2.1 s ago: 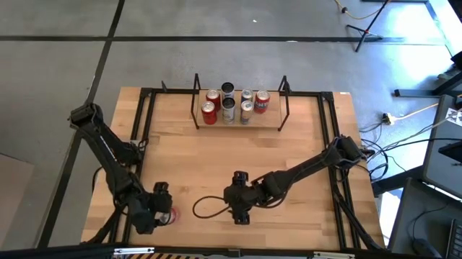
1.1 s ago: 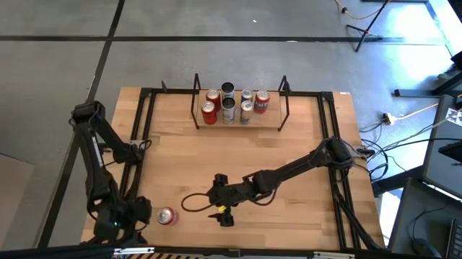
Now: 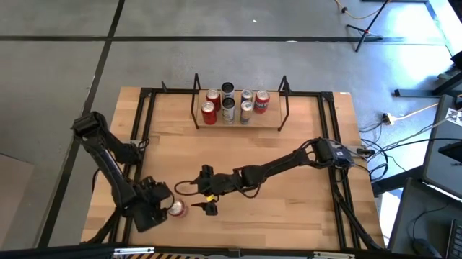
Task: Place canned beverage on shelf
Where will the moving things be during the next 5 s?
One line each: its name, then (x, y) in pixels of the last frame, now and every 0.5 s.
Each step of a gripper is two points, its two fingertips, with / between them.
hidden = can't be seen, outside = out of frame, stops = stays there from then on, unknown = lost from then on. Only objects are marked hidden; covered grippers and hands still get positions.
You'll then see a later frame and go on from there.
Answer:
red soda can: (178, 209) (178, 209) (178, 209) (179, 205) (180, 202) (184, 192) (192, 181) (211, 167) (238, 149) (261, 135) (258, 138)
robot's left gripper: (162, 193)/(168, 209) (161, 207)/(163, 225) (169, 201)/(173, 219) (167, 192)/(173, 209) (169, 191)/(175, 207) (163, 195)/(168, 212) (165, 191)/(169, 209) (180, 188)/(184, 205) (194, 178)/(201, 193) (197, 172)/(205, 184) (201, 166)/(210, 178)
robot's right gripper: (191, 206)/(190, 186) (185, 208)/(184, 187) (177, 212)/(176, 192) (175, 213)/(175, 193) (176, 210)/(176, 194) (179, 198)/(181, 184) (187, 184)/(191, 170) (202, 171)/(204, 156) (236, 155)/(238, 141) (258, 131)/(262, 118) (254, 130)/(257, 119)

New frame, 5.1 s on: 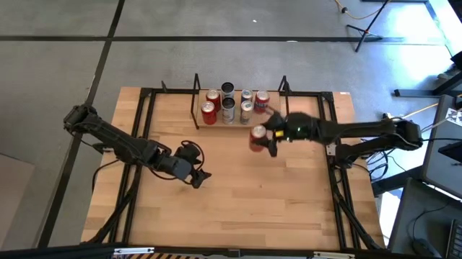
red soda can: (258, 139) (256, 147) (255, 155) (253, 163) (254, 162) (257, 146) (261, 126) (262, 114) stops
robot's left gripper: (202, 164)/(211, 175) (203, 161)/(213, 172) (205, 164)/(214, 175) (205, 165)/(213, 176) (205, 166)/(214, 177) (205, 166)/(214, 177) (206, 165)/(214, 176) (206, 164)/(214, 175) (206, 164)/(214, 175) (207, 164)/(215, 175) (214, 153)/(218, 163)
robot's right gripper: (252, 137)/(254, 126) (248, 165)/(249, 152) (247, 170)/(248, 155) (251, 164)/(255, 148) (250, 169)/(253, 154) (256, 159)/(259, 147) (261, 121)/(267, 112) (258, 119)/(264, 110) (257, 116)/(265, 106) (259, 113)/(266, 102) (267, 113)/(272, 100)

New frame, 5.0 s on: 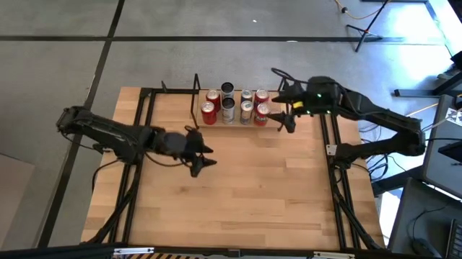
robot's left gripper: (214, 153)/(218, 163) (198, 135)/(198, 136) (187, 113)/(187, 114) (193, 126)/(193, 126) (193, 133)/(193, 133) (186, 142)/(186, 143) stops
robot's right gripper: (267, 113)/(272, 100) (271, 116)/(271, 106) (271, 120)/(272, 116) (292, 122)/(293, 120) (290, 128)/(291, 125) (290, 130)/(290, 127) (288, 132)/(288, 130) (286, 138)/(287, 135) (286, 138)/(287, 135) (293, 131)/(294, 128) (291, 134)/(292, 131)

